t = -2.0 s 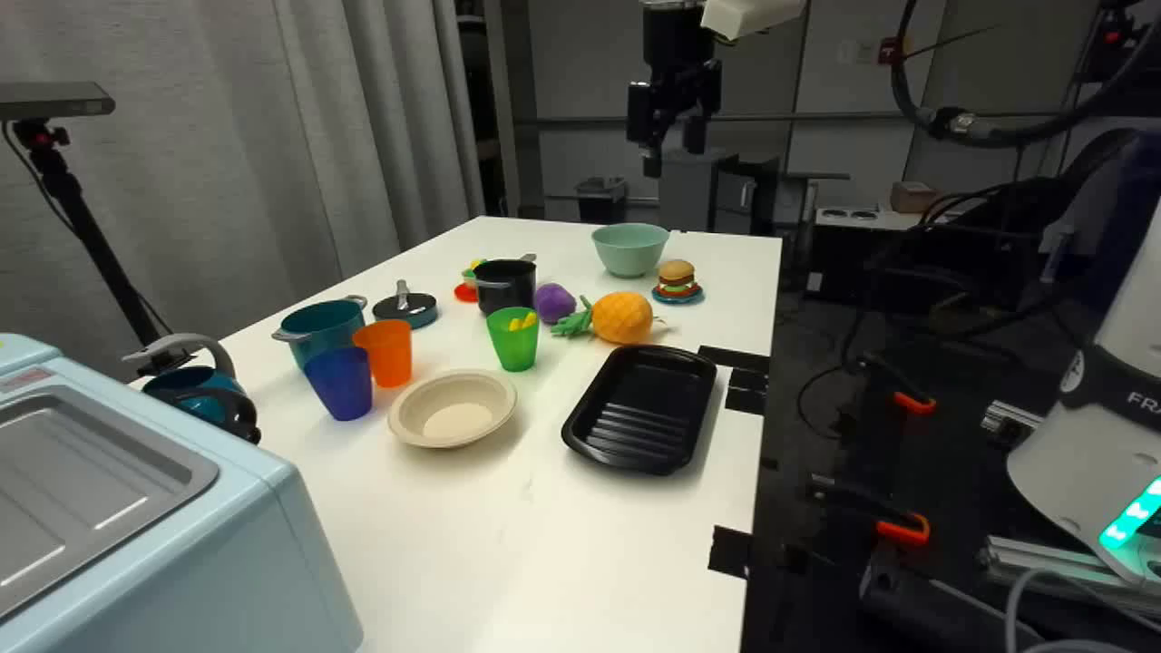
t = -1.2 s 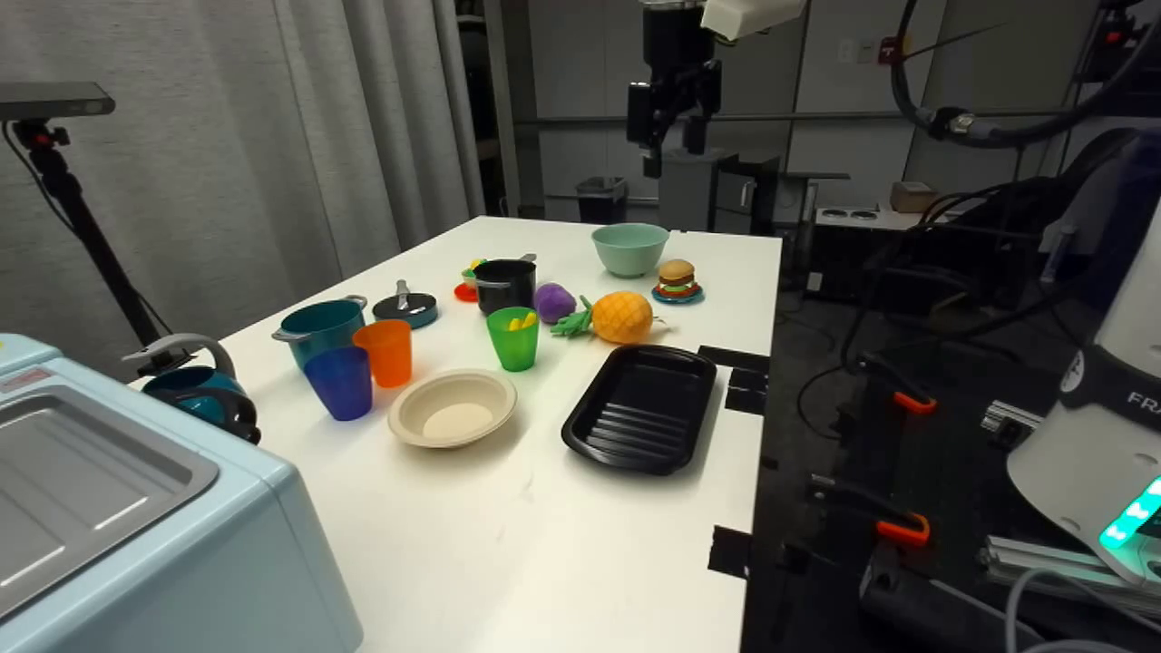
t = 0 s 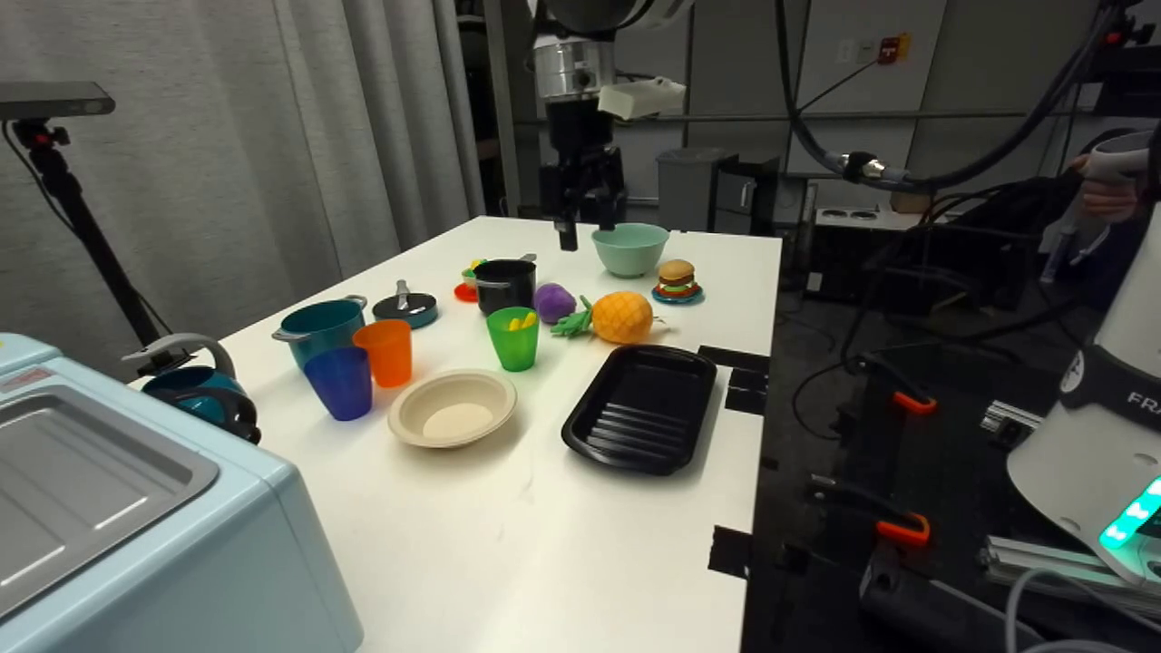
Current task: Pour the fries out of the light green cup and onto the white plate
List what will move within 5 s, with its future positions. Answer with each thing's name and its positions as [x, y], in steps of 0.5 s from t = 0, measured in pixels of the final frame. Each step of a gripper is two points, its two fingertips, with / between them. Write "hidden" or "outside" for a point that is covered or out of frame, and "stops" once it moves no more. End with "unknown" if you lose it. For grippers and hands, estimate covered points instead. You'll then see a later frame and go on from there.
gripper: [605, 229]/[570, 249] [574, 256]/[543, 279] [573, 256]/[543, 280] [572, 257]/[541, 281] [552, 258]/[521, 282] [530, 284]/[513, 306] [509, 289]/[503, 309] [495, 280]/[486, 306] [503, 283]/[495, 310] [516, 297]/[509, 322] [514, 312]/[510, 331]

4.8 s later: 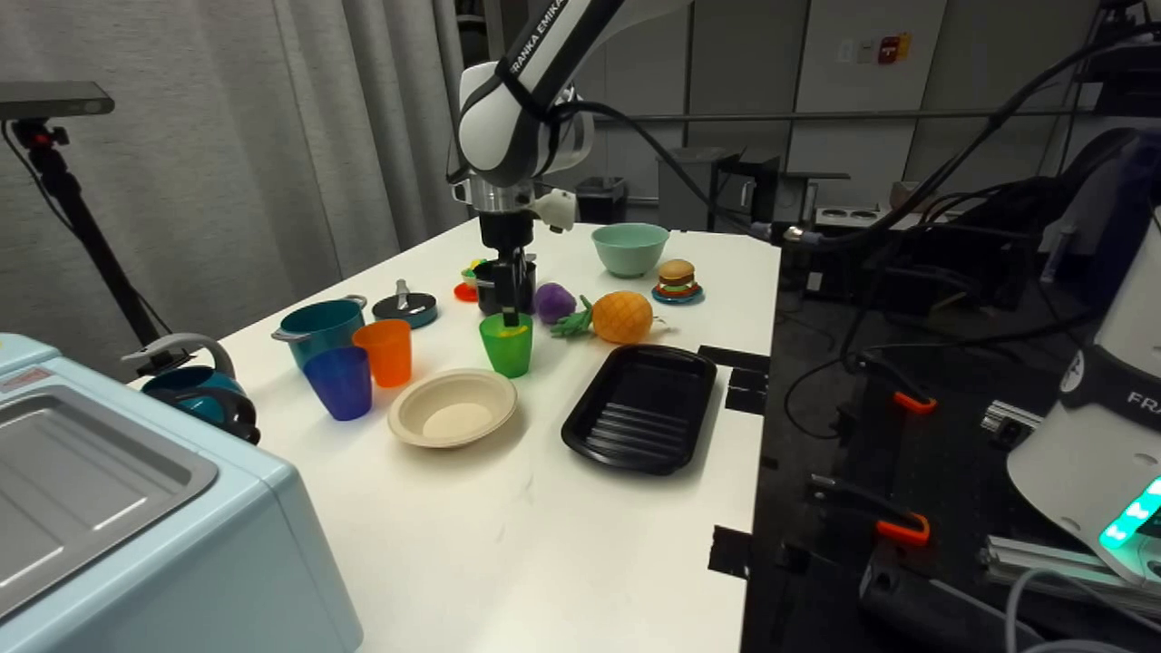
gripper: [518, 301]/[513, 324] [511, 327]/[509, 338] stops

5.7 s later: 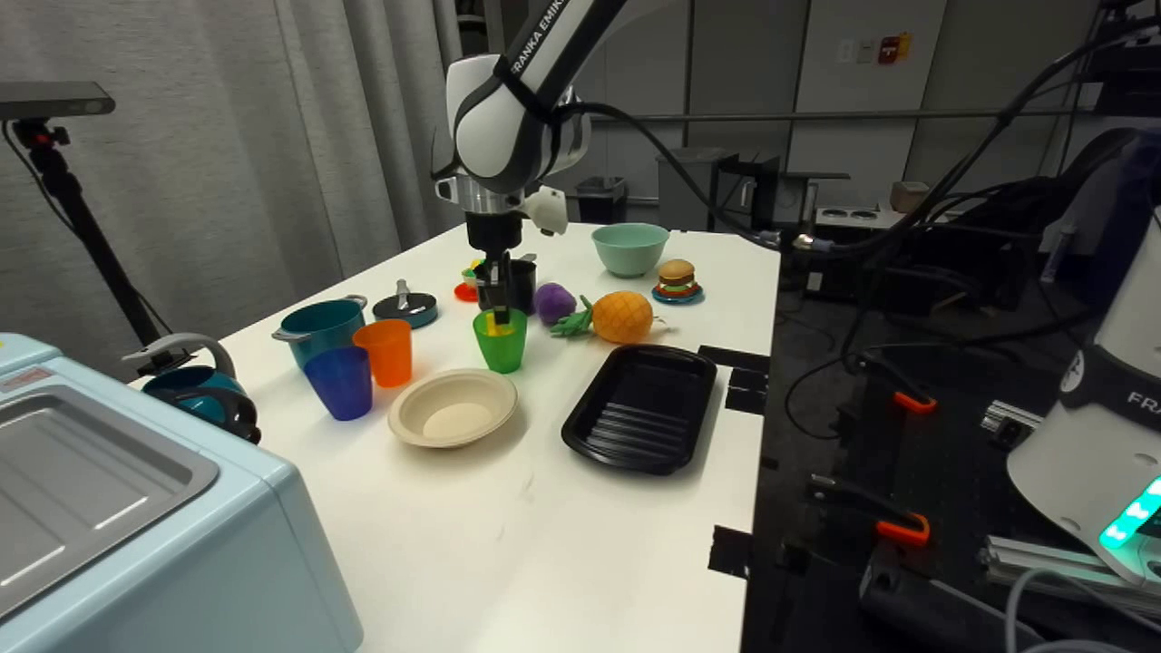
light green cup: [501, 341] [502, 339] [508, 330] [515, 319] [527, 286] [496, 276] [426, 290] [418, 291] [432, 276] [449, 260] [436, 268]
bunch of yellow toy fries: [499, 334] [500, 332] [505, 323] [511, 312] [525, 278] [492, 266] [423, 280] [417, 283] [432, 269] [449, 255] [437, 263]
yellow toy fry: [493, 330] [495, 329] [500, 319] [506, 308] [520, 274] [486, 263] [415, 276] [408, 280] [425, 267] [442, 253] [430, 261]
yellow toy fry: [506, 334] [508, 332] [513, 323] [519, 312] [531, 278] [500, 266] [430, 280] [424, 283] [439, 271] [457, 257] [445, 265]
gripper: [503, 319]/[503, 320] [501, 318]/[501, 319] [501, 318]/[501, 319] [504, 315]/[504, 316] [530, 261]/[530, 262] [498, 247]/[499, 248] [418, 265]/[419, 266] [414, 264]/[415, 266] [428, 247]/[429, 248] [440, 243]/[441, 245] [437, 249]/[438, 250]

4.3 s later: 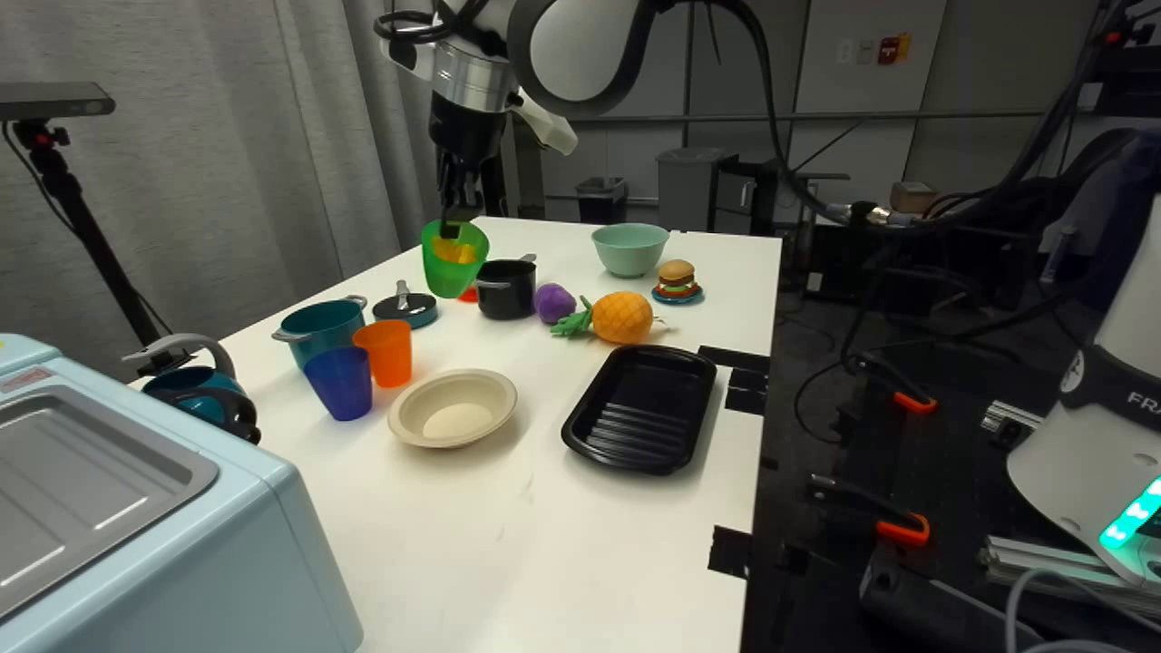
light green cup: [453, 258] [441, 266] [428, 274] [417, 278] [416, 279] [423, 289] [434, 304] [430, 320] [444, 321] [451, 317] [452, 311]
bunch of yellow toy fries: [453, 252] [441, 260] [429, 268] [419, 273] [417, 275] [425, 288] [434, 307] [429, 325] [441, 331] hidden hidden
yellow toy fry: [446, 250] [434, 258] [422, 267] [412, 272] [410, 274] [418, 288] [427, 307] [423, 325] [437, 331] hidden hidden
yellow toy fry: [461, 254] [449, 262] [438, 270] [428, 275] [426, 277] [434, 290] [442, 309] [436, 329] [446, 335] hidden hidden
gripper: [446, 232]/[446, 234] [437, 249]/[438, 250] [435, 250]/[435, 252] [396, 250]/[397, 252] [402, 245]/[403, 248] [404, 259]/[405, 262] [411, 280]/[413, 282] [402, 299]/[404, 301] [413, 299]/[415, 301] [431, 300]/[433, 302] [419, 294]/[421, 296]

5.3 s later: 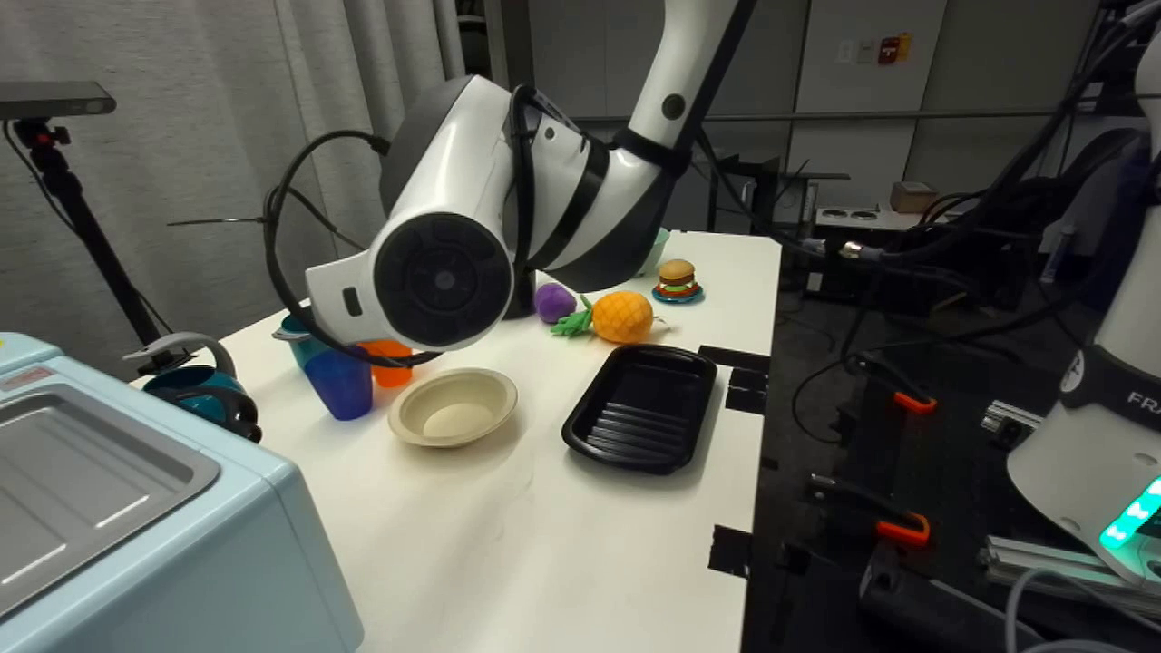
gripper: [414, 286]/[416, 287] [403, 286]/[406, 287] [383, 290]/[385, 291] [380, 279]/[382, 280] [396, 271]/[399, 272] [398, 266]/[401, 266] [371, 255]/[374, 256] [363, 242]/[366, 243] [364, 249]/[367, 250] [359, 253]/[362, 254] [353, 243]/[356, 243]

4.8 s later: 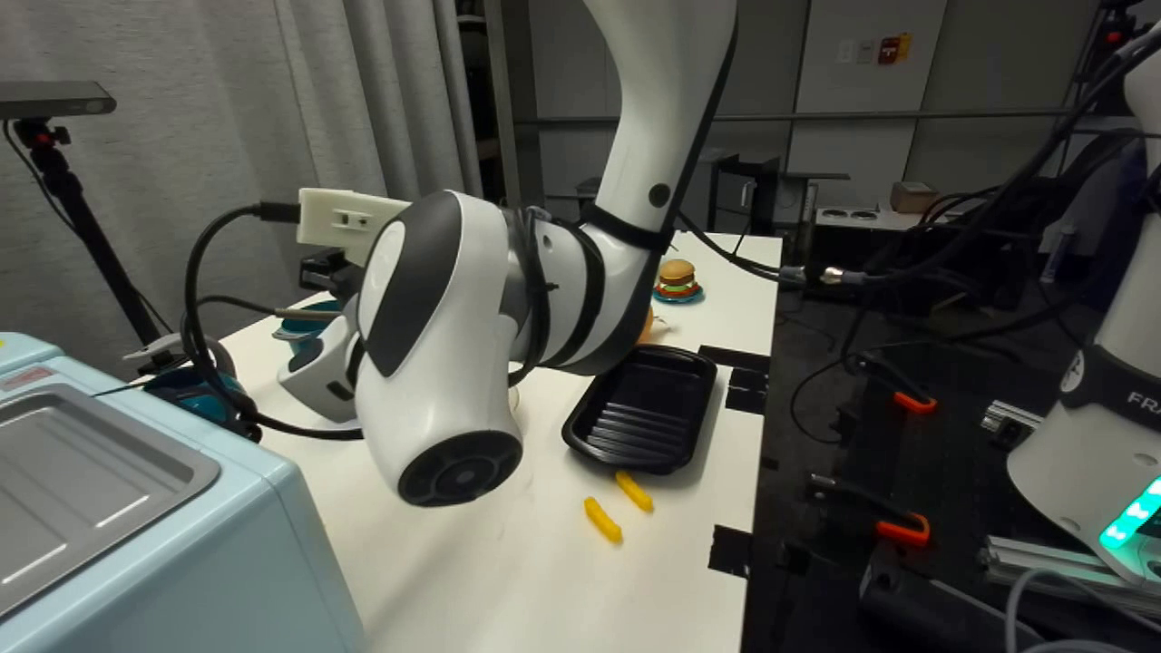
light green cup: hidden [399, 232] [404, 225] [410, 215] hidden [439, 161] [461, 204] [484, 250] [499, 289] [490, 312] [491, 304]
gripper: [352, 247]/[355, 247] [361, 236]/[364, 236] [370, 229]/[373, 229] [376, 219]/[379, 219] [387, 163]/[390, 164] [406, 139]/[409, 141] [443, 181]/[444, 183] [471, 229]/[472, 230] [502, 270]/[502, 271] [500, 293]/[499, 294] [498, 286]/[497, 287]

